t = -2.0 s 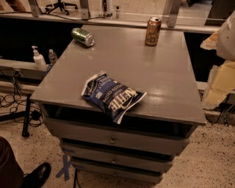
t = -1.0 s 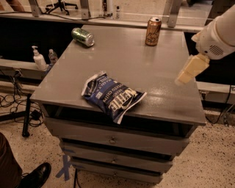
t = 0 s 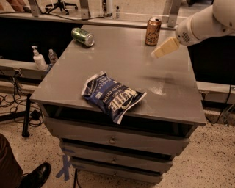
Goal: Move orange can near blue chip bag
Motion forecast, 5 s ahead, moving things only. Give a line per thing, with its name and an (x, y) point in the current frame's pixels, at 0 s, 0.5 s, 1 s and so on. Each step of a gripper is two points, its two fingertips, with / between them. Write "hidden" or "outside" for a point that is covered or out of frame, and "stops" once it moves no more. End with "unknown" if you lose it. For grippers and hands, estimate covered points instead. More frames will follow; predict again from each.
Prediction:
orange soda can: (153, 32) (153, 32) (153, 32) (153, 32) (153, 32) (153, 32) (154, 32) (157, 33) (158, 30) (161, 28) (165, 29)
robot gripper with yellow fingers: (152, 55)/(175, 29) (150, 54)/(172, 29) (143, 48)/(163, 26) (142, 42)/(157, 24) (140, 37)/(153, 23) (142, 33)/(149, 23) (146, 32)/(150, 26) (149, 33)/(153, 27) (150, 31)/(154, 25) (152, 28)/(157, 23) (157, 29)/(161, 23)

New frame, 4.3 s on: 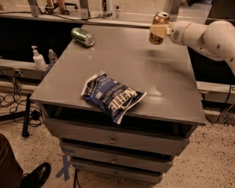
orange soda can: (159, 28) (164, 29) (168, 37) (171, 48) (175, 59) (173, 63) (171, 66) (169, 76) (162, 85) (157, 89) (156, 90)
robot gripper with yellow fingers: (151, 28)/(155, 22) (155, 29)/(160, 23) (159, 37)/(164, 30) (163, 49)/(168, 41) (166, 61)/(171, 52) (164, 65)/(169, 56) (162, 69)/(167, 59) (160, 80)/(165, 69) (153, 89)/(159, 77) (149, 93)/(155, 81) (148, 95)/(154, 82)

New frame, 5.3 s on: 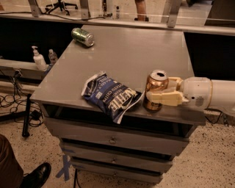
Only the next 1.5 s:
robot gripper with yellow fingers: (148, 95)/(153, 82) (149, 101)/(155, 79) (159, 105)/(166, 71) (166, 105)/(175, 66)

